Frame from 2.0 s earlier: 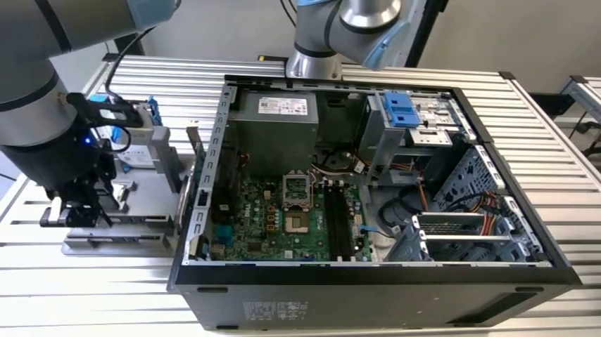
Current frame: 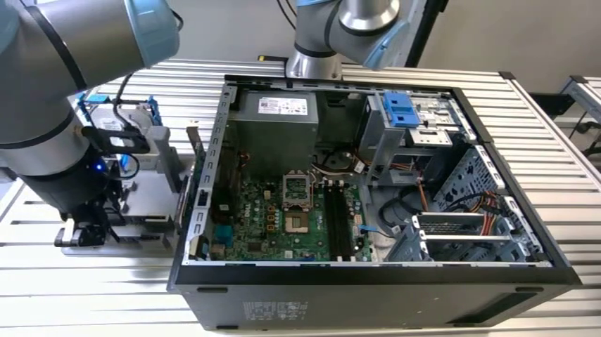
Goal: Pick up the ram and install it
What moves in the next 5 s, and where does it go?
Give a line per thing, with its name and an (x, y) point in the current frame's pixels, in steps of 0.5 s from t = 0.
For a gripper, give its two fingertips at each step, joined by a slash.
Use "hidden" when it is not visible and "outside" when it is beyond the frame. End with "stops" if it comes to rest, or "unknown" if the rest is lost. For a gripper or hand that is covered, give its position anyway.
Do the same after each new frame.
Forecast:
RAM stick: (116, 241) (116, 241) (116, 241) (116, 241) (116, 241) (116, 241) (116, 241) (113, 237) (110, 234) (106, 231) (101, 225)
gripper: (119, 204)/(99, 256) (121, 208)/(101, 260) (122, 211)/(102, 262) (123, 212)/(103, 264) (116, 241)/(116, 241) (116, 241)/(116, 241) (116, 241)/(116, 241) (116, 241)/(116, 241) (113, 238)/(113, 238) (111, 234)/(111, 234) (107, 229)/(107, 229)

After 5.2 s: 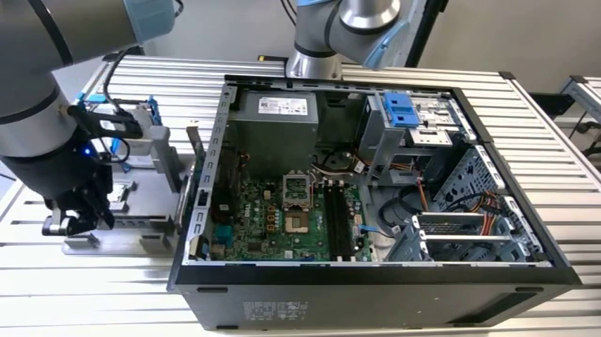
RAM stick: (100, 223) (94, 215) (88, 207) (82, 198) (74, 186) (65, 174) (56, 162) (51, 153) (56, 152) (76, 152) (95, 152)
gripper: (105, 226)/(105, 226) (98, 217)/(98, 217) (92, 208)/(92, 208) (84, 198)/(84, 198) (76, 187)/(76, 187) (67, 175)/(67, 175) (58, 162)/(58, 162) (49, 151)/(49, 151) (58, 151)/(58, 151) (79, 151)/(79, 151) (100, 151)/(100, 151)

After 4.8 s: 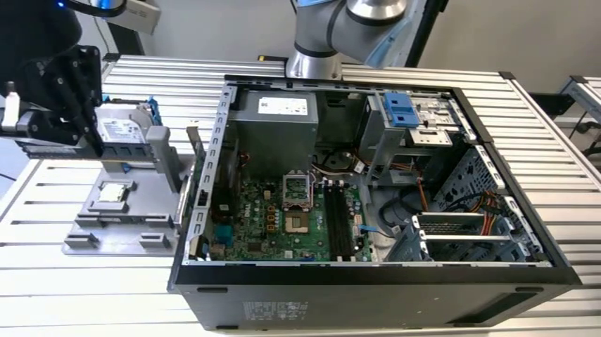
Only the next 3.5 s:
RAM stick: (87, 152) (105, 152) (117, 152) (136, 152) (155, 152) (175, 152) (195, 152) (215, 153)
gripper: (91, 151)/(91, 151) (112, 152)/(112, 152) (124, 152)/(124, 152) (139, 152)/(139, 152) (160, 152)/(160, 152) (181, 153)/(181, 153) (201, 153)/(201, 153) (221, 153)/(221, 153)

